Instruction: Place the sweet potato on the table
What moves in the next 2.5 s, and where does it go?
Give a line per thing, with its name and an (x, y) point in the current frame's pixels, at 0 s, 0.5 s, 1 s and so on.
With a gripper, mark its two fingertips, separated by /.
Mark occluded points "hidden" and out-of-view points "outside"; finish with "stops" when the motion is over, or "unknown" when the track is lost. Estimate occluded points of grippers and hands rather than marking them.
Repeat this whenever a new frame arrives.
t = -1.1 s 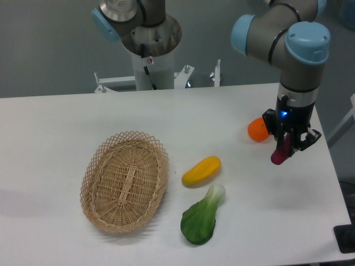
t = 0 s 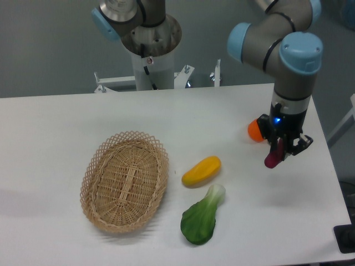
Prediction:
purple sweet potato: (276, 154) (262, 182) (252, 197) stops
gripper: (284, 157)/(275, 151) (270, 179)/(261, 174) (260, 200)/(252, 196) (256, 203)/(245, 197) (271, 204)/(242, 192) (297, 197)/(262, 188)

